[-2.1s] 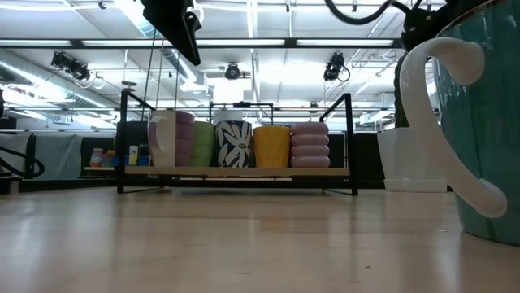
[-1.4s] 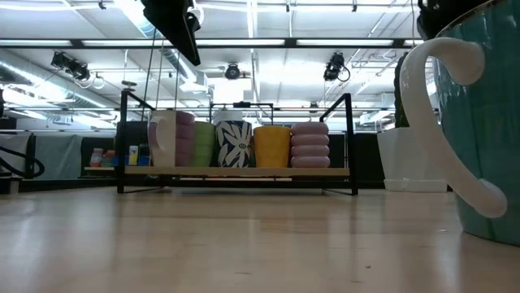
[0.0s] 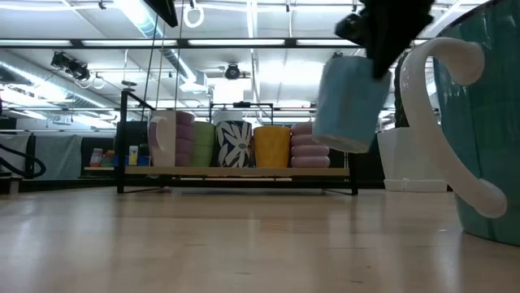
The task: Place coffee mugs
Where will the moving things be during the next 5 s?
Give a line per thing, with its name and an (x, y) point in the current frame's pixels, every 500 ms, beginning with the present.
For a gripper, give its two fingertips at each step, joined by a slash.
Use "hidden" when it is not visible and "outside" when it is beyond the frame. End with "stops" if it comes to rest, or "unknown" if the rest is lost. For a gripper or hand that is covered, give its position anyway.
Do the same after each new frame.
light blue mug: (351, 103) (321, 115) (292, 127) (295, 132) (299, 137) (301, 142) stops
robot's left gripper: (174, 25)/(166, 14) (165, 27)/(158, 15) (149, 24)/(140, 12) (140, 29)/(130, 17) (135, 31)/(126, 19) (137, 31)/(127, 20) (162, 37)/(156, 35) (237, 59)/(238, 57) (269, 74)/(269, 71) (285, 96)/(284, 96) (290, 104)/(285, 109)
robot's right gripper: (374, 80)/(370, 81) (312, 89)/(309, 89) (309, 111)/(306, 110) (311, 115)/(308, 115) (317, 125)/(314, 125) (321, 123)/(311, 122) (332, 85)/(324, 85) (359, 65)/(352, 68) (371, 64)/(366, 69) (357, 28)/(353, 35) (363, 22)/(360, 30)

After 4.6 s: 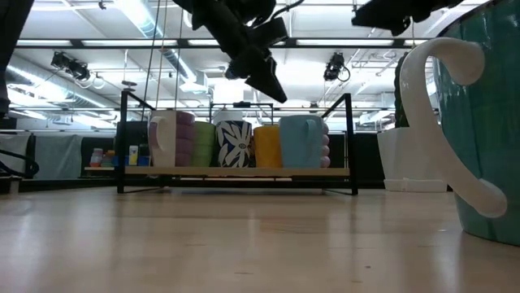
light blue mug: (301, 142) (301, 142) (301, 142) (301, 142) (300, 141) (296, 141) (292, 141) (264, 134) (236, 131) (228, 140) (228, 141)
robot's left gripper: (286, 99)/(285, 99) (291, 103)/(285, 109) (289, 104)/(282, 109) (295, 75)/(290, 76) (292, 98)/(285, 100) (291, 124)/(283, 128) (288, 132)/(284, 134) (250, 119)/(247, 119) (222, 123)/(219, 123) (215, 129)/(211, 129) (216, 130)/(208, 130)
robot's right gripper: (355, 17)/(352, 24) (364, 27)/(360, 35) (365, 27)/(361, 34) (365, 26)/(361, 33) (363, 32)/(359, 39) (361, 32)/(358, 39) (361, 33)/(357, 39) (360, 31)/(357, 37) stops

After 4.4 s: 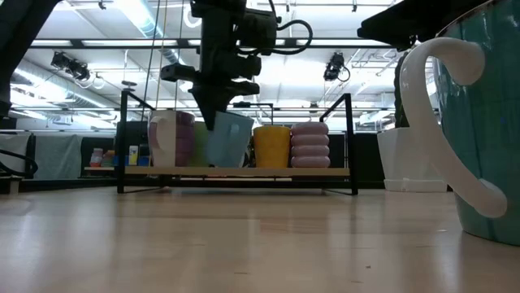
light blue mug: (228, 140) (228, 141) (228, 141) (227, 142) (227, 142) (226, 142) (225, 141) (221, 141) (218, 141) stops
robot's left gripper: (215, 129)/(211, 129) (216, 129)/(210, 129) (219, 127)/(205, 128) (236, 105)/(226, 107) (274, 112)/(272, 113) (258, 133)/(255, 136) (243, 131)/(238, 135) (226, 131)/(220, 134) (213, 127)/(206, 130) (204, 124)/(196, 126) (213, 79)/(208, 80)

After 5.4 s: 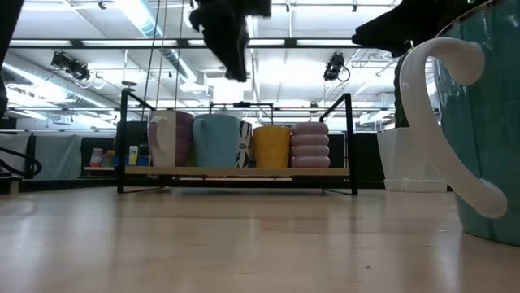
teal mug with white handle: (486, 124) (486, 124) (486, 124) (486, 124) (486, 124) (481, 124) (434, 135) (370, 144) (324, 149) (316, 150) (316, 150)
robot's left gripper: (243, 82)/(239, 81) (238, 54)/(235, 48) (215, 72)/(208, 66) (200, 52)/(192, 41) (190, 28)/(184, 13) (185, 27)/(178, 11) (187, 31)/(182, 20) stops
robot's right gripper: (354, 33)/(351, 40) outside/(340, 5) (364, 38)/(352, 53) (444, 18)/(413, 39) (477, 33)/(426, 63) (462, 91)/(435, 99) (382, 107)/(372, 107) (326, 115)/(318, 113) (289, 114)/(273, 107) (292, 75)/(273, 67) (333, 61)/(323, 69)

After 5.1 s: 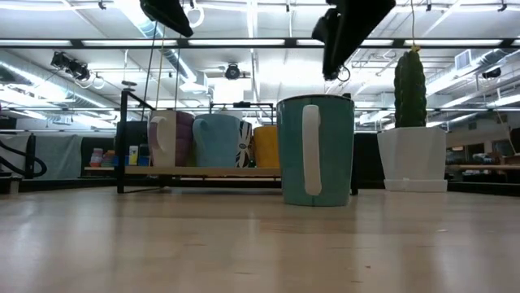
teal mug with white handle: (316, 150) (316, 150) (313, 148) (298, 140) (282, 132) (269, 126) (268, 131) (269, 133) stops
robot's left gripper: (190, 34)/(186, 24) (197, 45)/(196, 36) (195, 46)/(194, 36) (193, 44)/(192, 34) (180, 55)/(177, 47) (162, 46)/(158, 39) (160, 37)/(157, 28) (160, 36)/(157, 27) (158, 28)/(153, 18) stops
robot's right gripper: (336, 65)/(326, 75) (346, 88)/(330, 95) (345, 117)/(334, 117) (313, 109)/(310, 108) (298, 95)/(296, 94) (291, 106)/(289, 105) (286, 110)/(284, 109) (288, 112)/(284, 111) (287, 114)/(282, 112) (288, 111)/(279, 108) (295, 101)/(289, 97)

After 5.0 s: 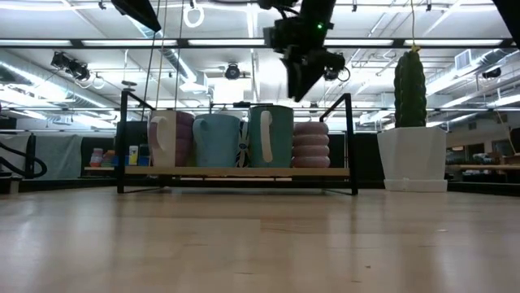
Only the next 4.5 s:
robot's left gripper: (159, 29)/(154, 19) (159, 29)/(154, 19) (159, 30)/(155, 19) (159, 30)/(155, 19) (159, 30)/(155, 19) (164, 30)/(160, 23) (168, 27)/(164, 21) (175, 20)/(171, 13) stops
robot's right gripper: (295, 101)/(289, 97) (311, 123)/(307, 120) (295, 125)/(291, 121) (289, 123)/(285, 119) (292, 122)/(288, 117) (301, 80)/(298, 81) (375, 37)/(372, 50) outside outside outside

